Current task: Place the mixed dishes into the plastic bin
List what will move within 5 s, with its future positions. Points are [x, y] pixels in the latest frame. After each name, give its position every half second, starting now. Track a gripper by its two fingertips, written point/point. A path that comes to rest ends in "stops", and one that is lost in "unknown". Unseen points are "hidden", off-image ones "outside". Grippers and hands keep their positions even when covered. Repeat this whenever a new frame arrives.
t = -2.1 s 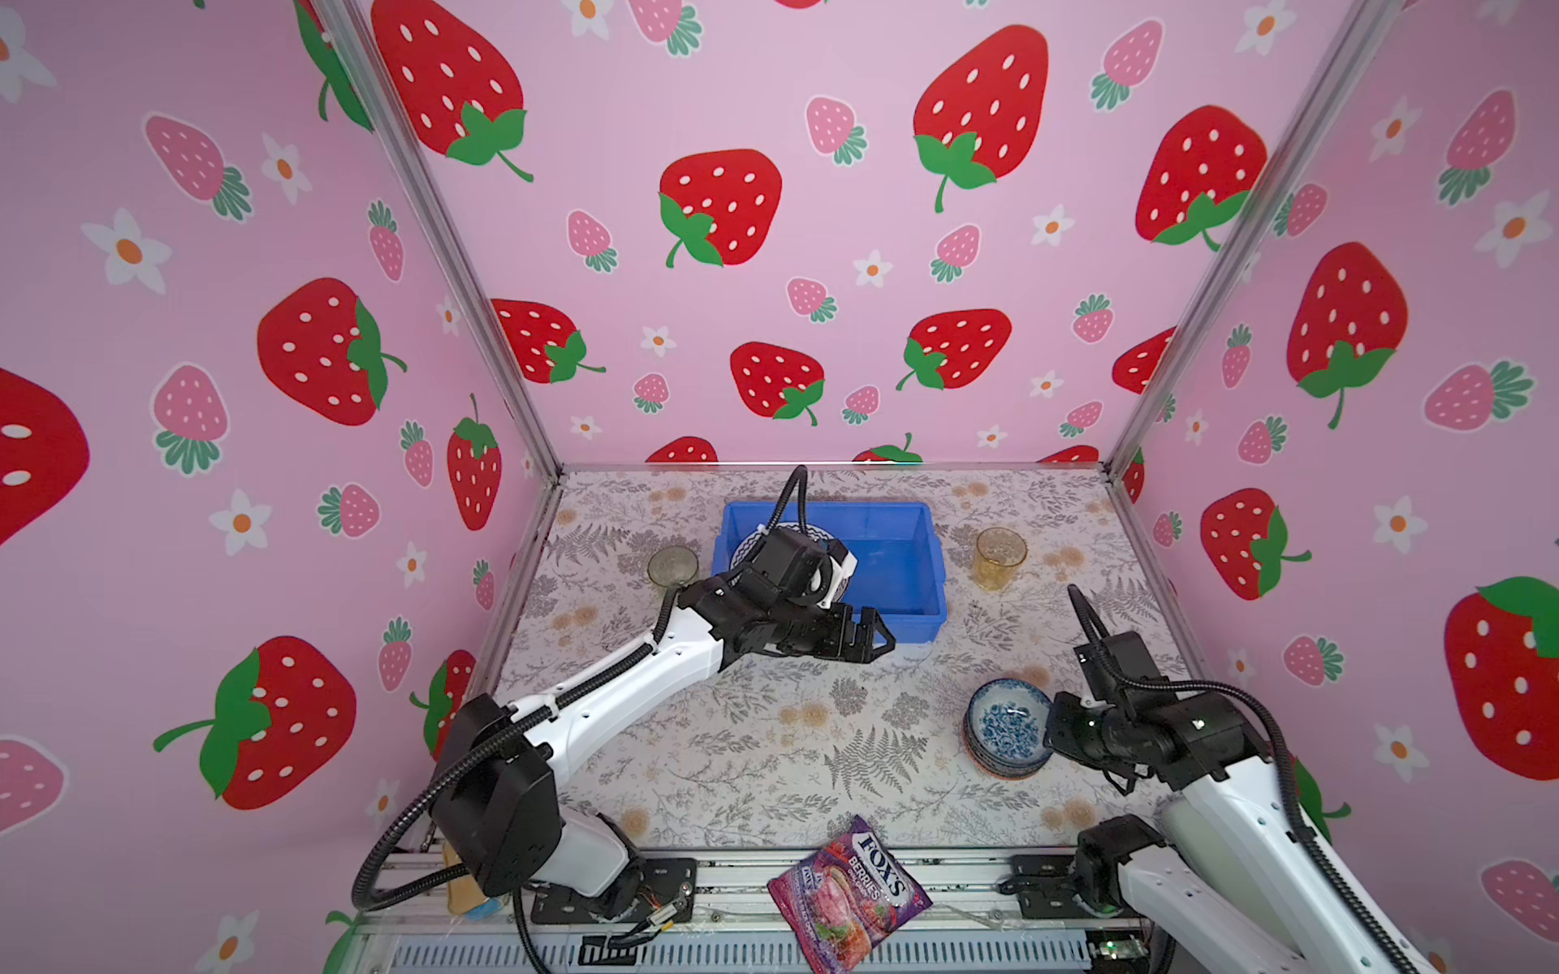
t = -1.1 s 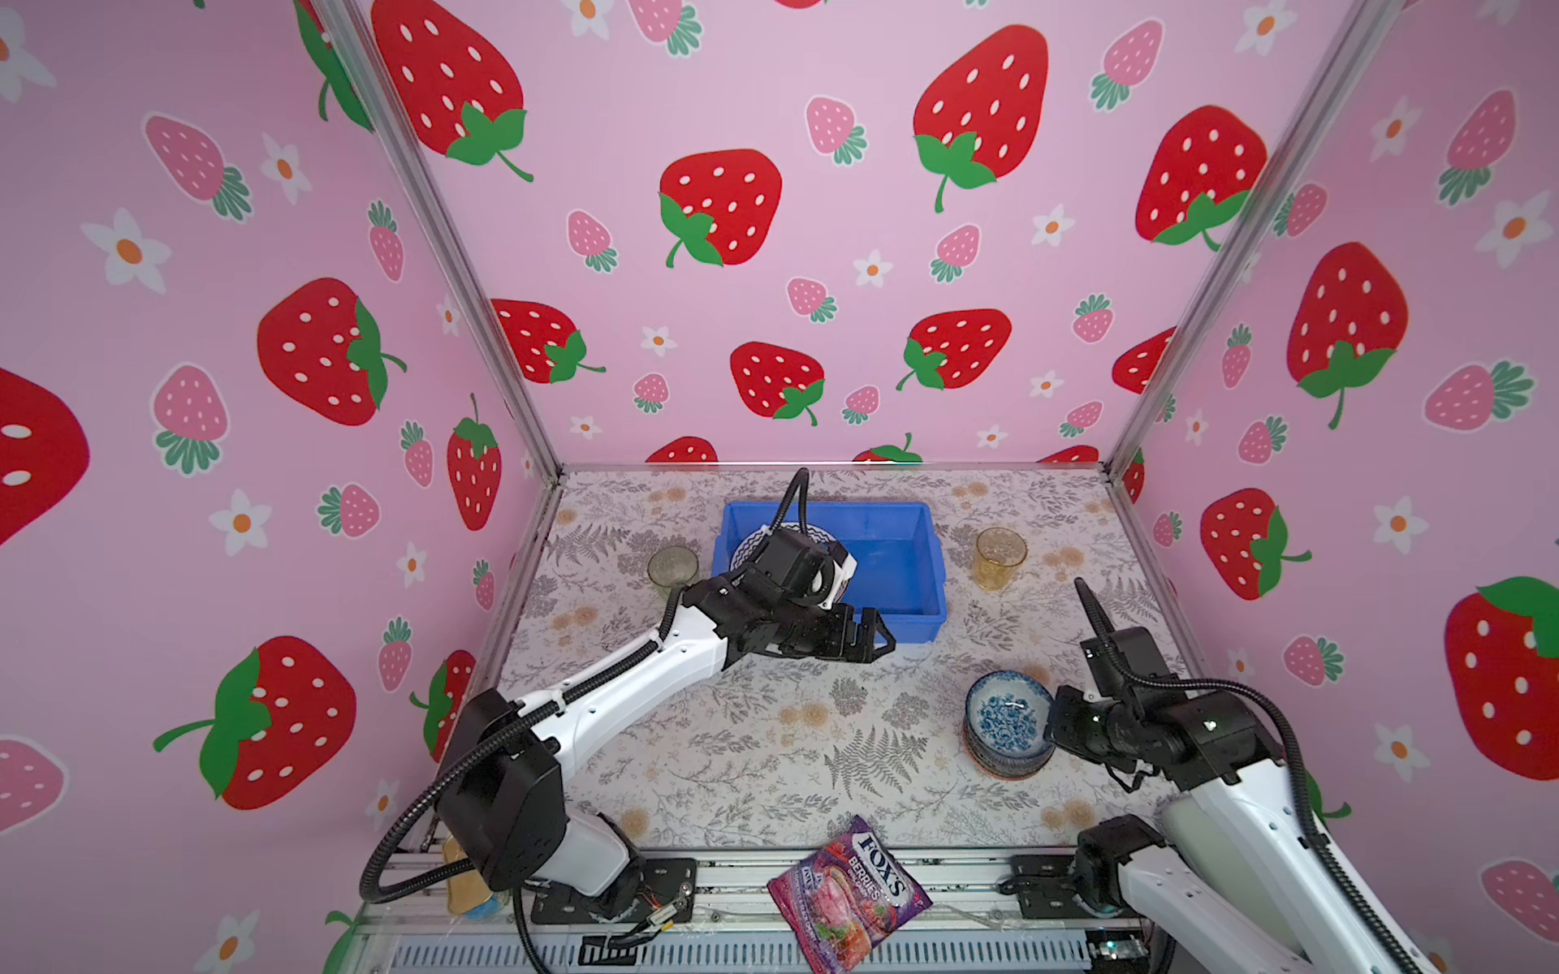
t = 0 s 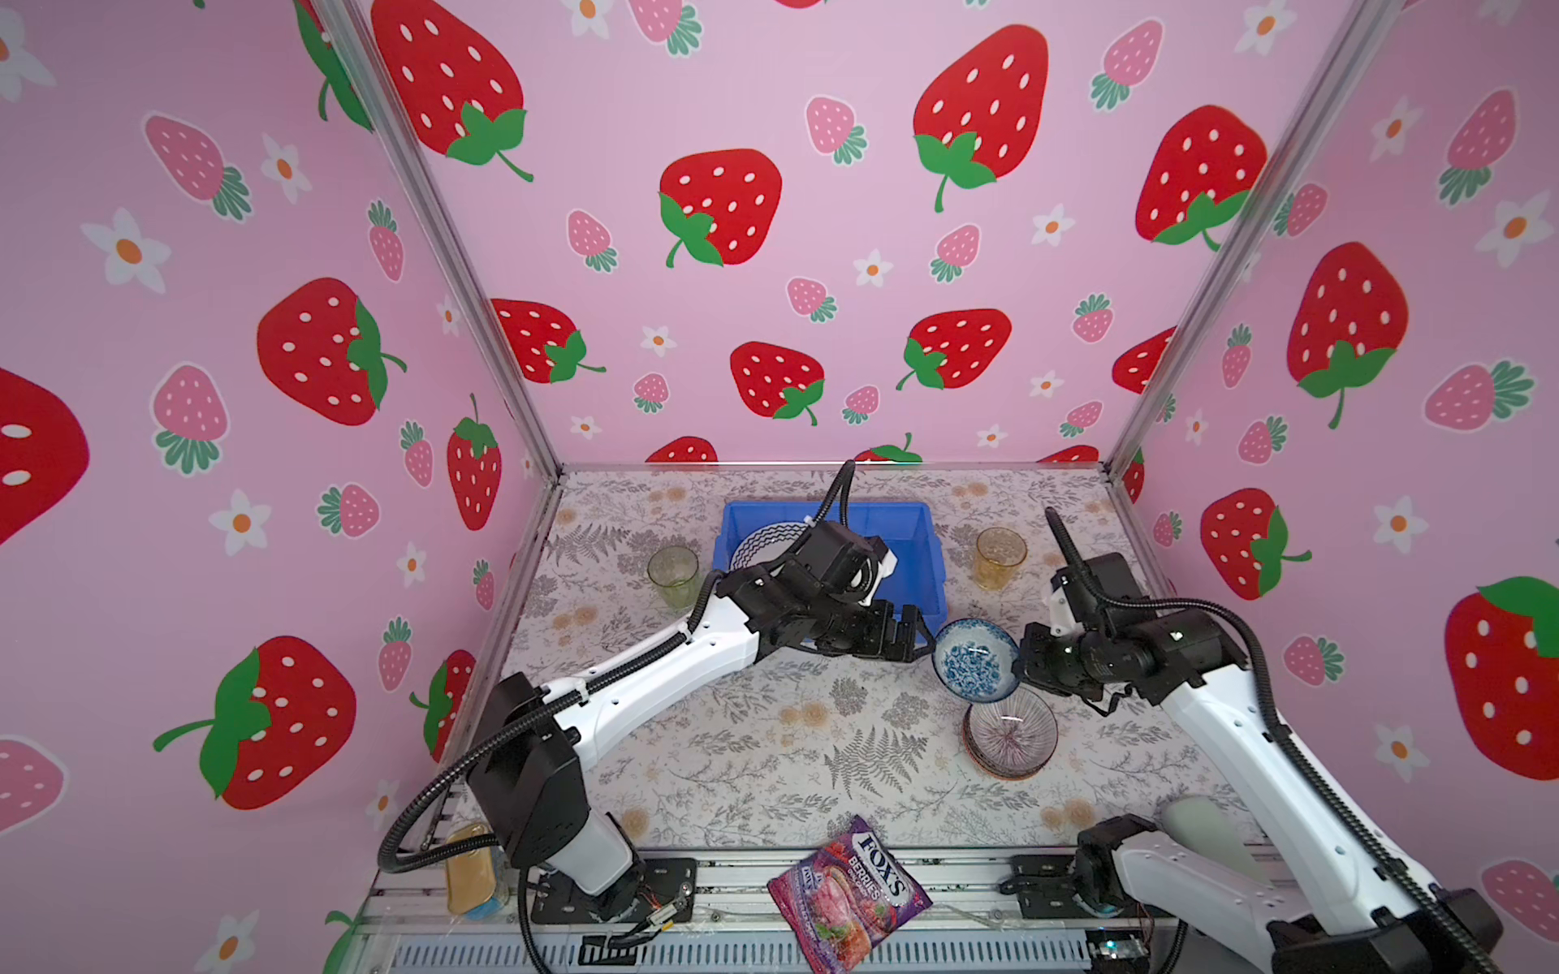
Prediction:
blue floral bowl: [977, 662] [955, 650] [942, 650] [928, 653] [917, 655] [911, 652] [894, 592] [889, 550] [887, 543] stops
left gripper: [933, 648]/[921, 611] [933, 660]/[931, 623] [920, 660]/[920, 629] [909, 658]/[914, 636] [900, 657]/[910, 639] [891, 655]/[903, 637] [872, 596]/[883, 579] [870, 555]/[879, 541] stops
right gripper: [1011, 660]/[1021, 674] [984, 648]/[994, 662] [973, 646]/[981, 660] [960, 647]/[969, 662] [949, 648]/[959, 662] [941, 616]/[953, 636] [957, 588]/[974, 611] [974, 592]/[994, 614] stops

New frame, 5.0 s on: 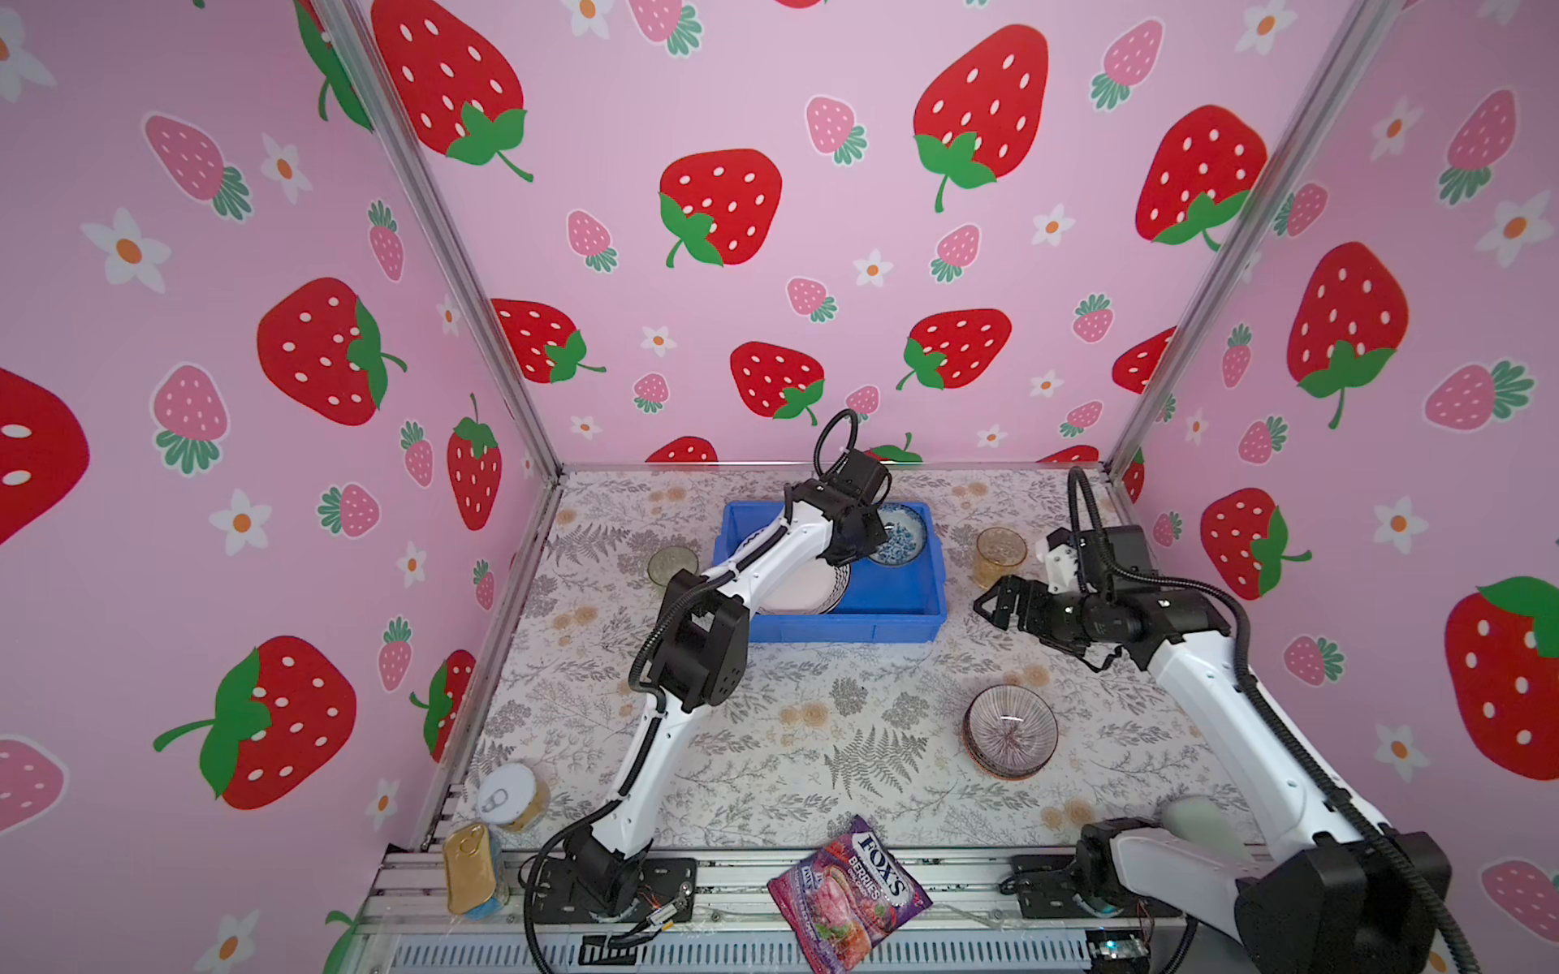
left gripper: [877, 545]/[887, 531] [877, 555]/[887, 543] [877, 558]/[889, 545] [880, 559]/[894, 545] [898, 538]/[896, 511] [892, 529]/[883, 493] [876, 565]/[866, 531] [905, 622]/[900, 586] [928, 653]/[926, 616] [932, 656]/[929, 620] [936, 668]/[935, 630]
right gripper: [972, 604]/[991, 626] [972, 606]/[991, 628] [972, 606]/[991, 628] [970, 608]/[990, 628] [982, 618]/[1000, 639] [1018, 664]/[1033, 688] [1033, 704]/[1048, 726] stops

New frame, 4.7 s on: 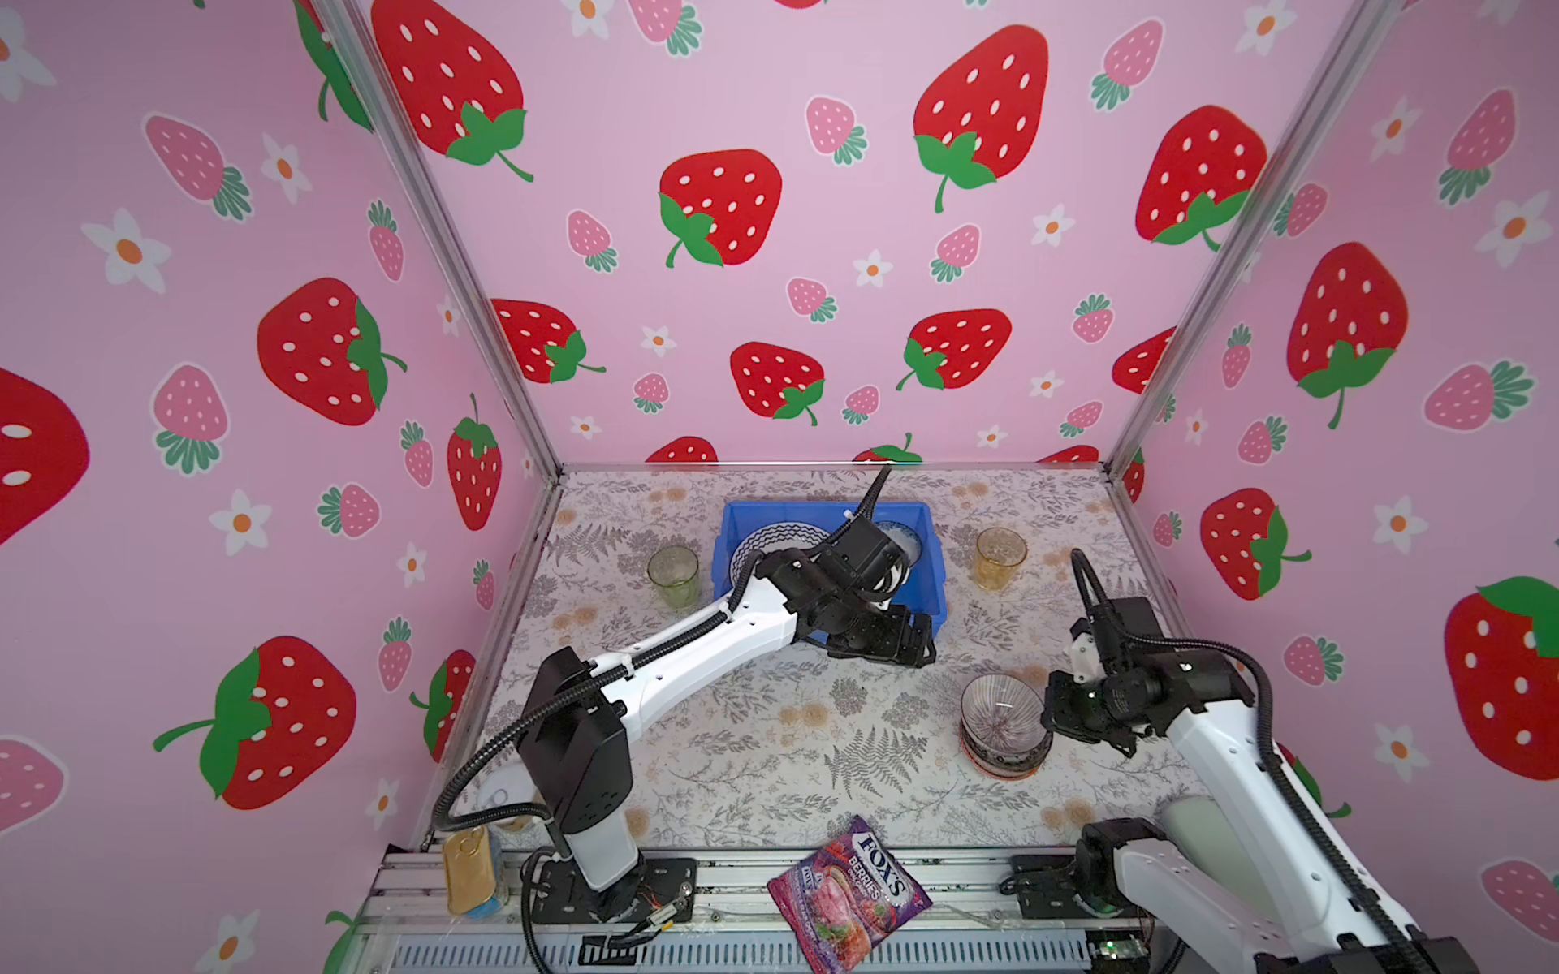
purple striped bowl: [1004, 716] [1001, 709] [999, 707] [1001, 698] [996, 696] [989, 694] [982, 689] [982, 689] [979, 688] [962, 660] [935, 665]
left gripper: [933, 657]/[931, 621] [938, 674]/[938, 636] [971, 689]/[972, 650] [975, 697]/[985, 664] [966, 692]/[978, 664] [959, 688]/[972, 662] [952, 687]/[967, 662] [952, 687]/[967, 662] [948, 684]/[962, 660] [931, 665]/[943, 643] [906, 672]/[918, 648]
right gripper: [1040, 711]/[1047, 728] [1035, 704]/[1045, 721] [1033, 704]/[1043, 721] [1033, 694]/[1043, 711] [1030, 693]/[1039, 710] [1024, 690]/[1034, 706] [1018, 684]/[1028, 699] [1018, 684]/[1028, 699] [1004, 669]/[1020, 692] [991, 631]/[1011, 655] [987, 611]/[1004, 631]

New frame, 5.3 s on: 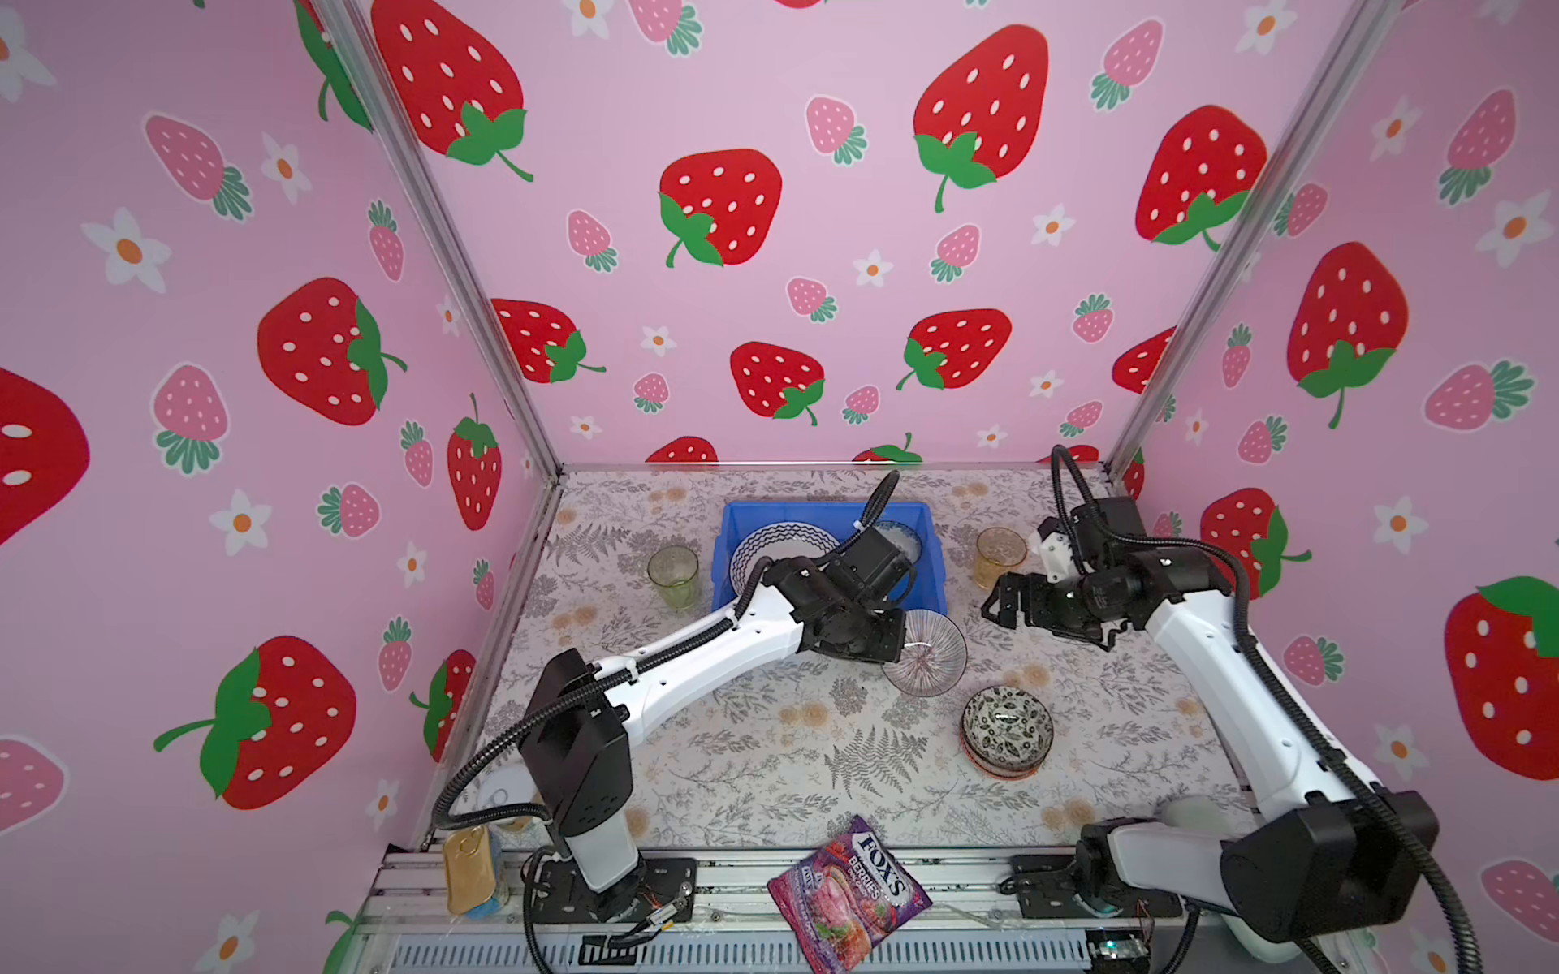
purple striped bowl: [923, 653] [906, 628] [913, 599] [904, 553] [893, 543] stops
left gripper: [894, 660]/[906, 638] [877, 636]/[892, 616] [884, 606]/[896, 587] [879, 562]/[889, 544] [871, 552]/[881, 536] stops

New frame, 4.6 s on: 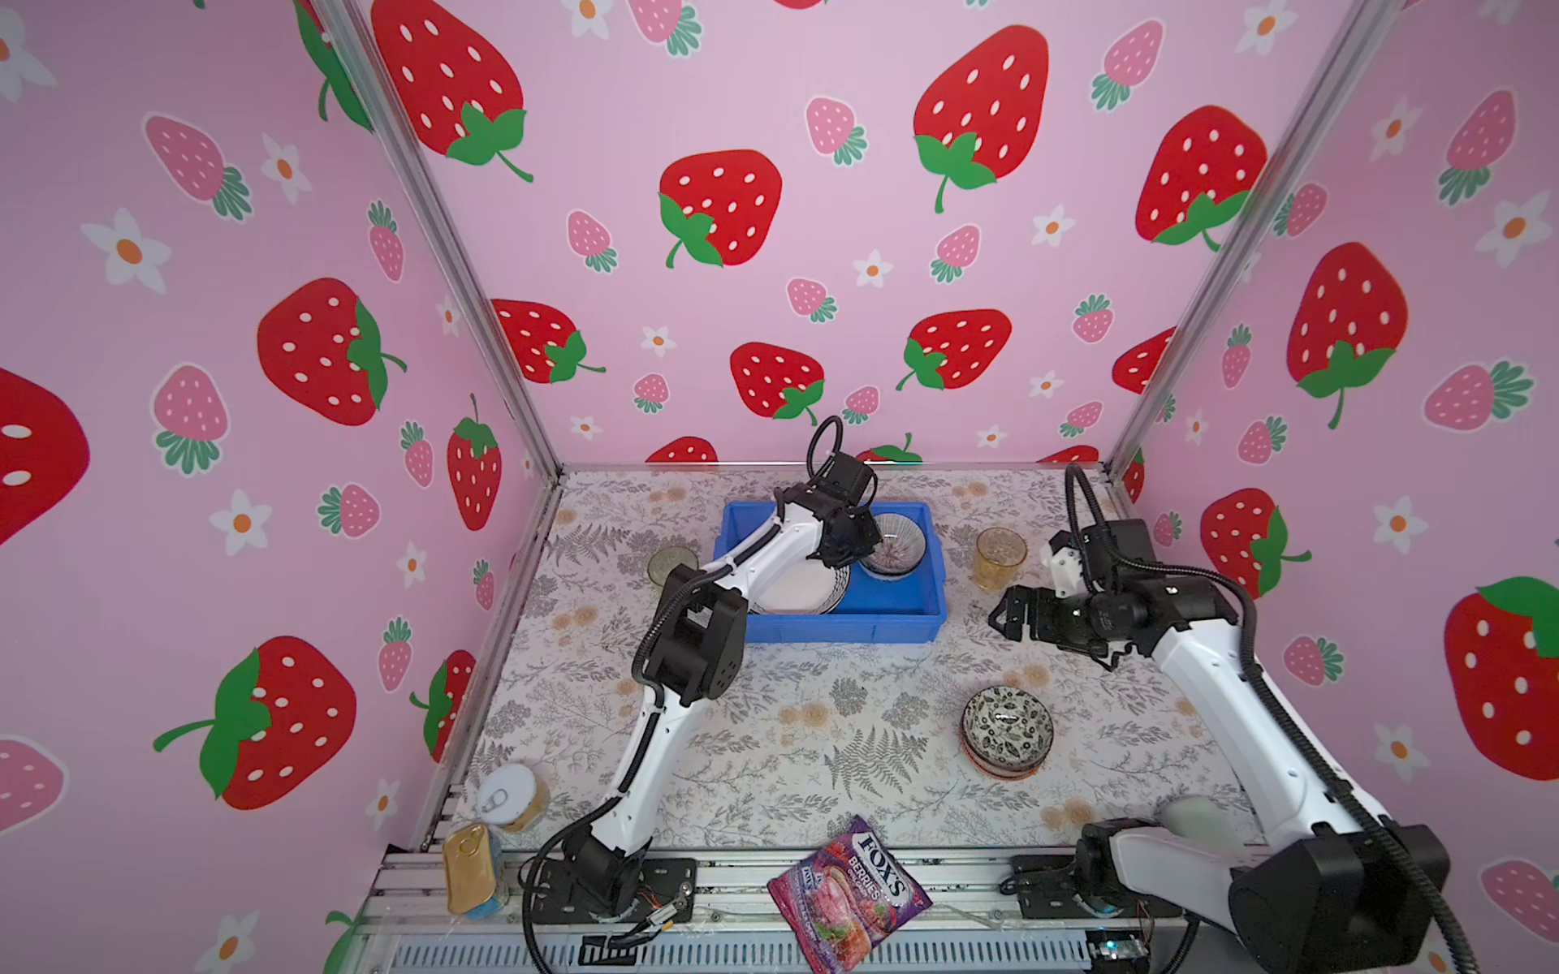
right gripper: [989, 618]/[1006, 640] [989, 620]/[1006, 642] [989, 621]/[1006, 643] [989, 621]/[1006, 643] [989, 621]/[1006, 643] [989, 621]/[1006, 643] [989, 621]/[1006, 643] [989, 621]/[1006, 643] [989, 623]/[1006, 645] [994, 634]/[1010, 656] [1008, 660]/[1021, 684]

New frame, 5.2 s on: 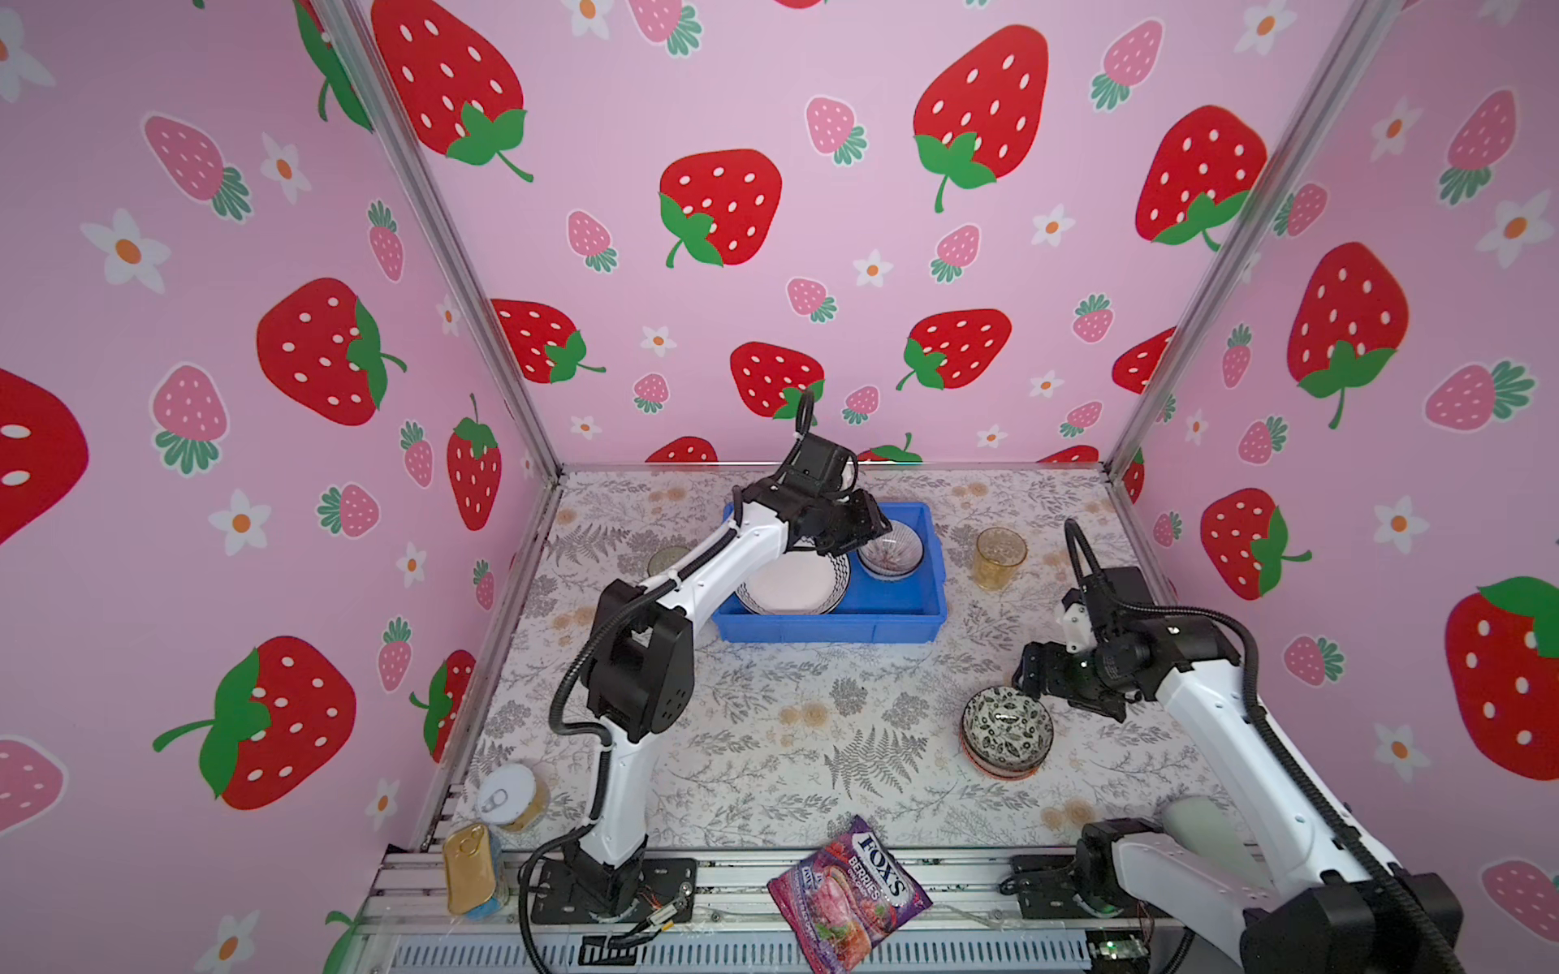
black leaf-patterned bowl: [1006, 728] [1006, 728] [1004, 728] [1002, 728] [1000, 727] [999, 726] [999, 726] [996, 723] [996, 708] [989, 680] [954, 657]
left gripper: [889, 531]/[874, 499] [870, 558]/[855, 524] [857, 575]/[845, 541] [854, 583]/[842, 549] [855, 586]/[843, 552] [855, 591]/[844, 556] [855, 597]/[845, 560] [856, 598]/[847, 561] [869, 613]/[861, 575] [899, 634]/[895, 595] [911, 638]/[910, 600]
right gripper: [1013, 674]/[1028, 696] [1023, 706]/[1040, 728] [1032, 711]/[1044, 732] [1035, 713]/[1045, 733] [1035, 713]/[1045, 733] [1031, 712]/[1042, 733] [1024, 712]/[1038, 733] [1026, 715]/[1038, 733] [1030, 705]/[1040, 722] [1022, 678]/[1032, 695] [984, 650]/[994, 667]

